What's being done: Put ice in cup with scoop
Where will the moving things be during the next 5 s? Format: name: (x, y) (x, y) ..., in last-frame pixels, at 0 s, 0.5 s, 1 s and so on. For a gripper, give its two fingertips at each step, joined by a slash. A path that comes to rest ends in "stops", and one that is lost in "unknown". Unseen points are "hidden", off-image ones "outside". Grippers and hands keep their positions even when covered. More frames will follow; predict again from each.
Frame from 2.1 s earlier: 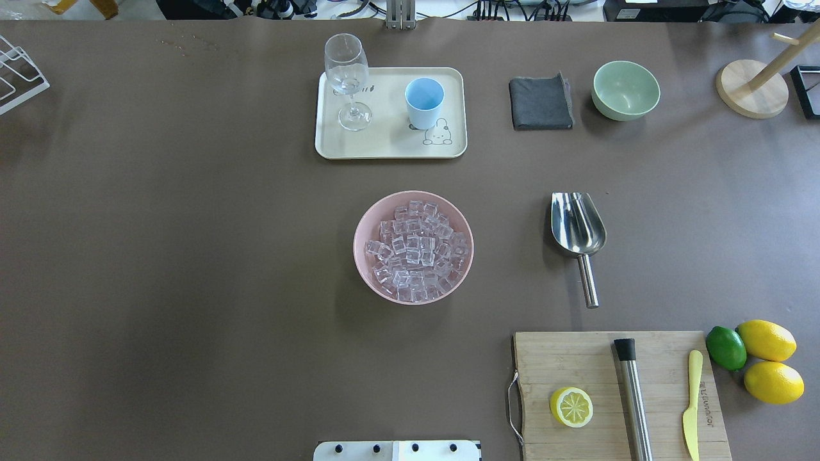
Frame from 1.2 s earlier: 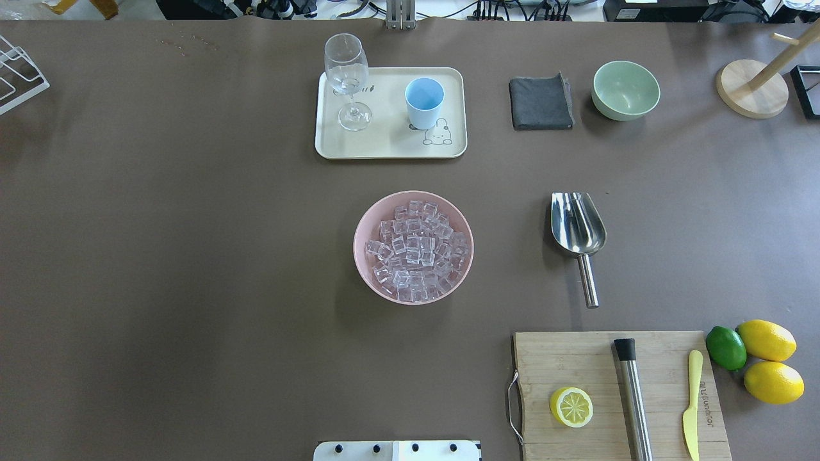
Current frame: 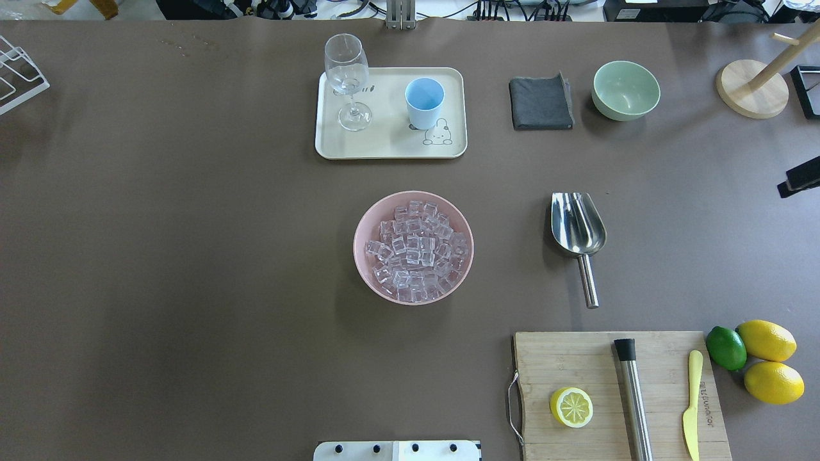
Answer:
robot's left gripper: outside (33, 187)/(63, 211) (126, 210)/(141, 244) (184, 195)/(193, 239) (241, 198)/(242, 246) (273, 205)/(272, 253) (299, 220)/(298, 268) (305, 230)/(303, 278) (310, 228)/(307, 276) (326, 231)/(325, 278) (335, 235)/(335, 281)
robot's right gripper: (783, 193)/outside (649, 214)/(702, 209) (603, 238)/(655, 237) (579, 268)/(629, 268) (571, 282)/(617, 282) (569, 285)/(612, 286) (570, 287)/(604, 287) (566, 300)/(601, 298) (575, 302)/(610, 298) (571, 295)/(604, 292) (571, 292)/(596, 290)

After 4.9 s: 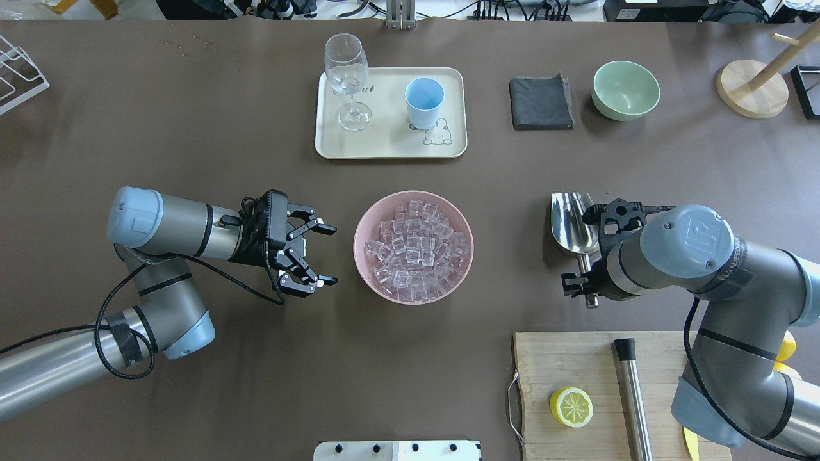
metal ice scoop: (579, 234) (579, 234) (578, 234) (581, 229) (591, 211) (604, 174) (600, 155) (576, 164) (545, 184) (531, 216) (517, 249)
robot's left gripper: (335, 234)/(335, 280) (344, 238)/(345, 285) (352, 242)/(354, 289) (349, 244)/(352, 291) (343, 233)/(348, 278) (346, 229)/(352, 274) (346, 227)/(353, 272) (351, 231)/(358, 277) stops
robot's right gripper: (571, 292)/(596, 290) (574, 292)/(596, 291) (577, 292)/(595, 291) (580, 291)/(591, 291) (591, 273)/(602, 273) (627, 229)/(638, 225) (642, 210)/(651, 203) (635, 214)/(643, 204) (608, 235)/(616, 224) (599, 284)/(606, 272) (589, 293)/(596, 281)

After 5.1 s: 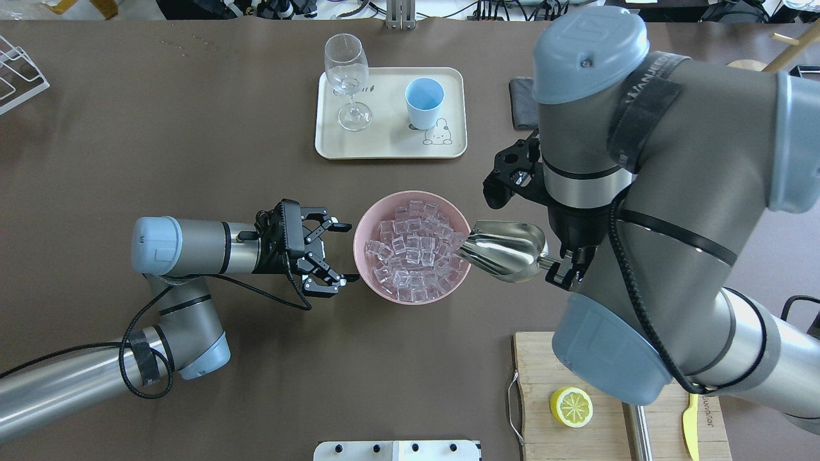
metal ice scoop: (515, 254) (499, 249) (486, 246) (469, 243) (452, 241) (441, 241) (434, 240) (426, 239) (420, 241) (419, 249) (423, 261)
small heap of clear ice cubes: (413, 254) (413, 254) (413, 254) (413, 254) hidden hidden hidden hidden hidden hidden (387, 256)
robot's right gripper: (583, 290)/(591, 278) (559, 279)/(567, 267) (550, 276)/(558, 264) (537, 283)/(545, 271) (524, 289)/(532, 277) (521, 292)/(529, 280) (517, 293)/(524, 281) (497, 283)/(504, 272) (485, 280)/(492, 269) (478, 279)/(484, 268) (488, 286)/(492, 275)

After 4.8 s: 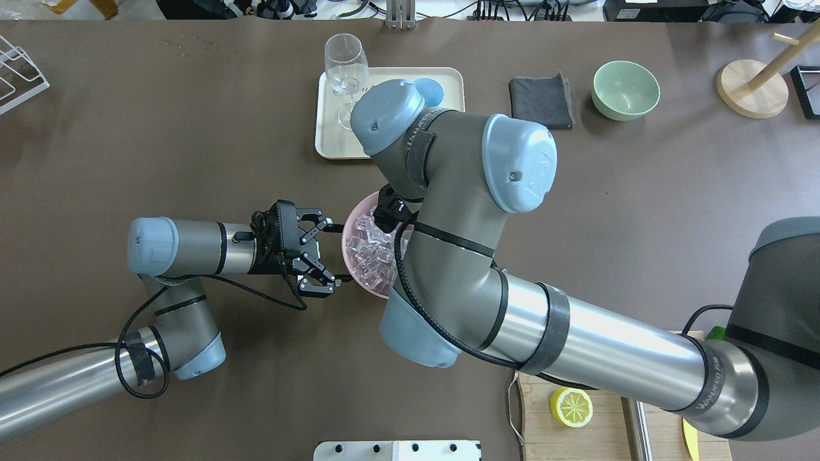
metal ice scoop: (422, 257) (425, 266) (419, 267) (410, 264) (404, 260) (405, 261) (407, 262) (409, 262) (412, 236) (442, 185) (466, 148)
small heap of clear ice cubes: (388, 255) (386, 259) (382, 260) (378, 258) (372, 254) (372, 255) (372, 257) (372, 258) (393, 236) (435, 192) (460, 152)
robot's left gripper: (346, 232)/(352, 277) (343, 231)/(350, 276) (341, 229)/(348, 274) (340, 227)/(346, 272) (337, 225)/(344, 270) (334, 224)/(340, 269) (333, 224)/(339, 269) (333, 224)/(339, 269) (333, 225)/(339, 269) (331, 224)/(338, 268) (327, 221)/(334, 265)
robot's right gripper: (484, 283)/(490, 272) (487, 289)/(492, 277) (482, 288)/(487, 277) (469, 283)/(474, 272) (465, 280)/(468, 268) (473, 283)/(477, 271) (475, 284)/(478, 272) (481, 287)/(483, 275) (488, 269)/(490, 256) (506, 237)/(510, 226) (525, 207)/(533, 198)

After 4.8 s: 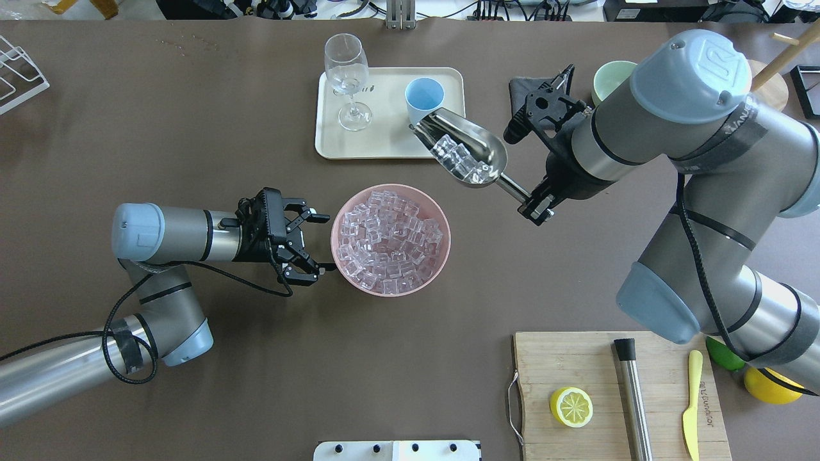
metal ice scoop: (466, 152) (464, 142) (462, 131) (458, 123) (452, 118) (445, 112) stops
small heap of clear ice cubes: (461, 158) (457, 144) (453, 131) (447, 120) (439, 110) (432, 101) (428, 98) (424, 100) (423, 101) (423, 102) hidden
robot's left gripper: (329, 222)/(336, 266) (318, 217)/(325, 260) (295, 207)/(304, 249) (259, 196)/(269, 235) (209, 192)/(225, 228) (146, 185)/(171, 217) (72, 163)/(108, 189) (34, 152)/(75, 175) (24, 157)/(66, 180) stops
robot's right gripper: (521, 214)/(528, 205) (520, 199)/(529, 193) (501, 191)/(512, 187) (481, 167)/(492, 163) (472, 151)/(484, 148) (467, 152)/(478, 150) stops

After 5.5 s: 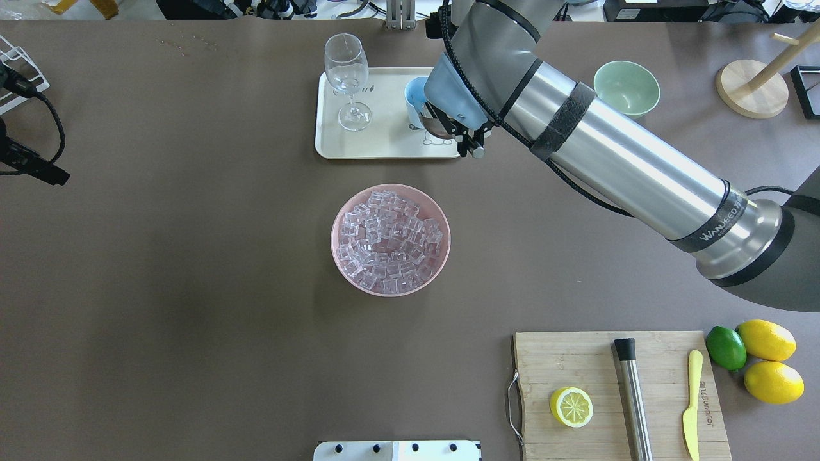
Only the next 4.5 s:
metal ice scoop: (442, 114) (504, 141) (567, 168) (625, 194) (629, 211) (620, 227) (606, 234) (592, 235) (596, 221) (594, 213)
robot's left gripper: (24, 153)/(66, 178) (17, 154)/(59, 178) outside/(20, 170) outside outside outside outside outside outside outside
robot's right gripper: (463, 155)/(475, 153) (524, 164)/(536, 161) (614, 224)/(628, 221) (635, 262)/(648, 261) (637, 279)/(650, 278) (624, 293)/(637, 293) (602, 298)/(614, 298) (595, 298)/(607, 297) (600, 280)/(611, 279) (595, 271)/(607, 271)

